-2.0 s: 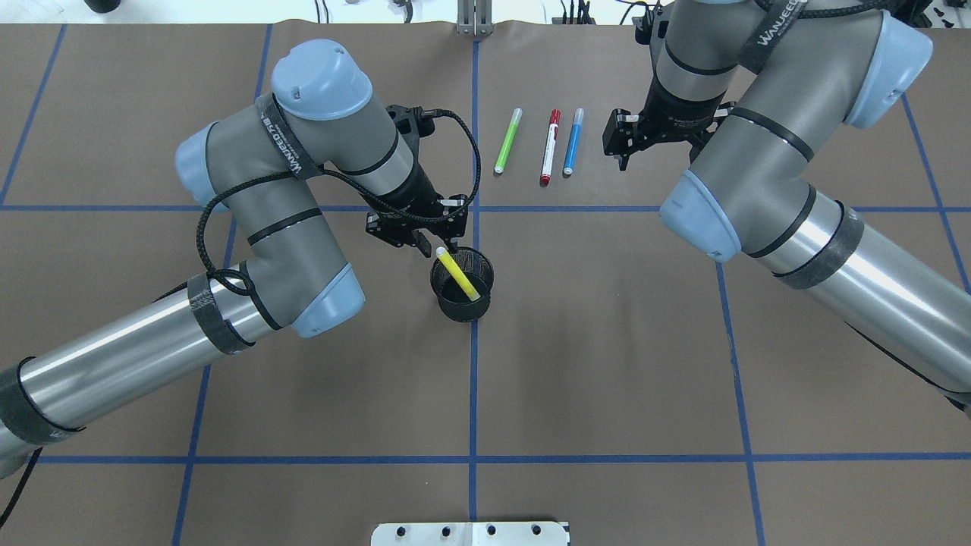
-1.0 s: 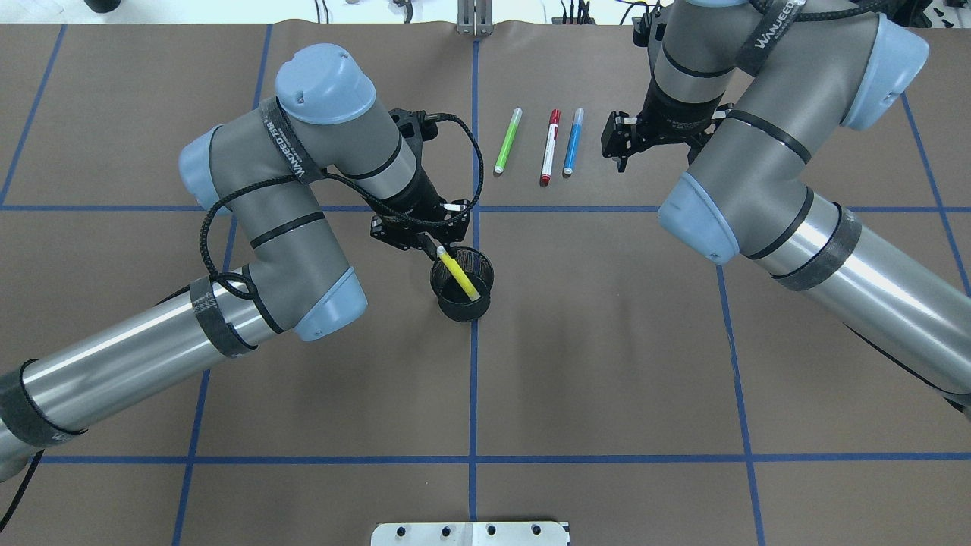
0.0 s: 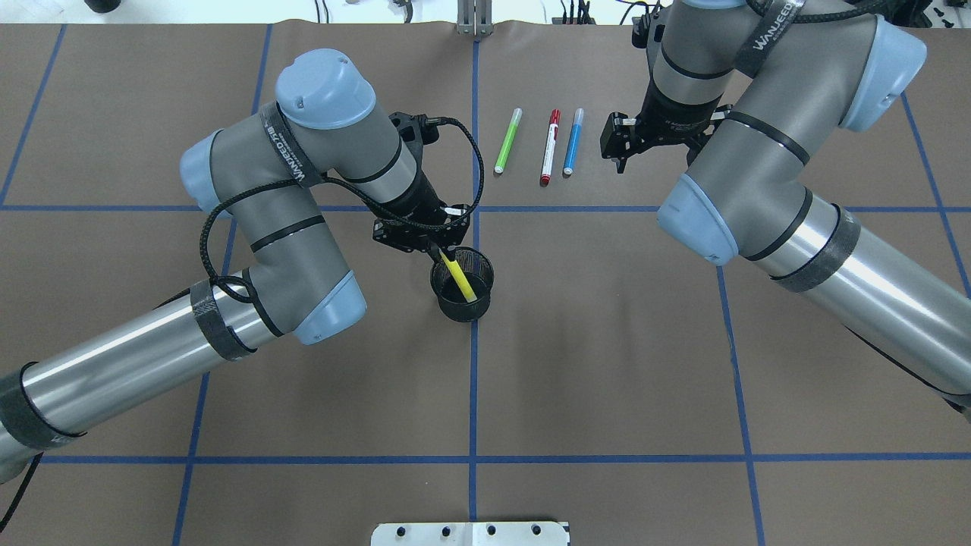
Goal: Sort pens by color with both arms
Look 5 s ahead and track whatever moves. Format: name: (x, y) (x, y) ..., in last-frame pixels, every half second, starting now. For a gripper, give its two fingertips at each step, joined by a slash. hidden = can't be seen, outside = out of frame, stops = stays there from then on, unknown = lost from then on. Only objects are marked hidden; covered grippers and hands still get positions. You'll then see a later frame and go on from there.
yellow marker: (457, 276) (465, 247) (473, 219) (449, 145) (437, 98) (447, 84) (460, 91) (475, 120) (484, 137) stops
robot's left gripper: (440, 256)/(452, 255) (450, 247)/(461, 246) (443, 191)/(455, 189) (416, 116)/(427, 112) (394, 73)/(405, 69) (407, 66)/(416, 62) (447, 93)/(455, 89) (455, 103)/(465, 99) (444, 119)/(488, 100) (443, 131)/(491, 116) (375, 131)/(431, 127)
robot's right gripper: (621, 169)/(686, 164) (620, 168)/(685, 164) (620, 167)/(685, 163) (626, 163)/(690, 157) (656, 157)/(717, 151) (697, 150)/(757, 141) (706, 148)/(766, 138) (707, 148)/(767, 138) (706, 148)/(766, 137) (712, 141)/(772, 131) (764, 131)/(824, 119)

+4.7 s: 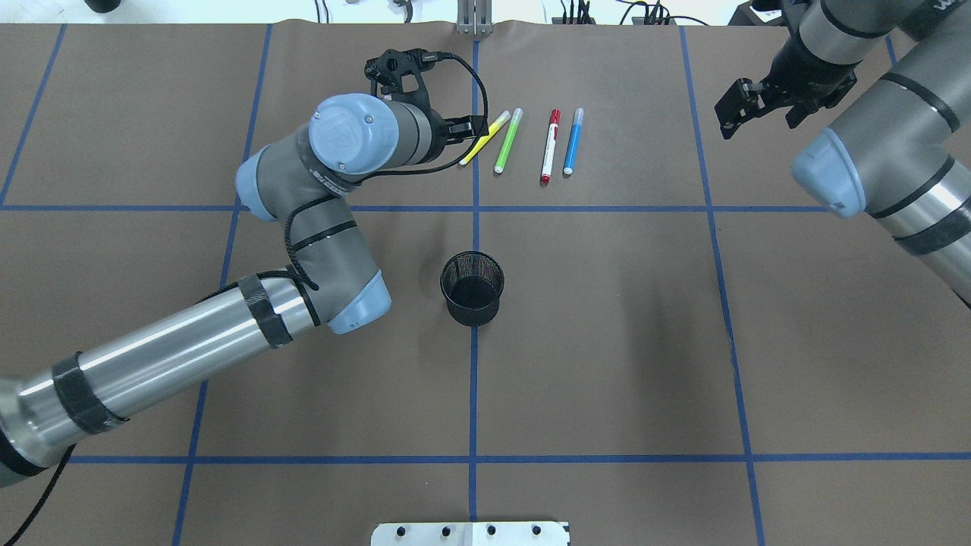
robot's left gripper: (424, 137)/(475, 128) (310, 117)/(371, 121) (79, 62)/(146, 89) outside outside outside outside outside outside outside outside
robot's right gripper: (726, 135)/(786, 124) (809, 132)/(867, 117) (954, 151)/outside outside outside outside outside outside outside outside outside

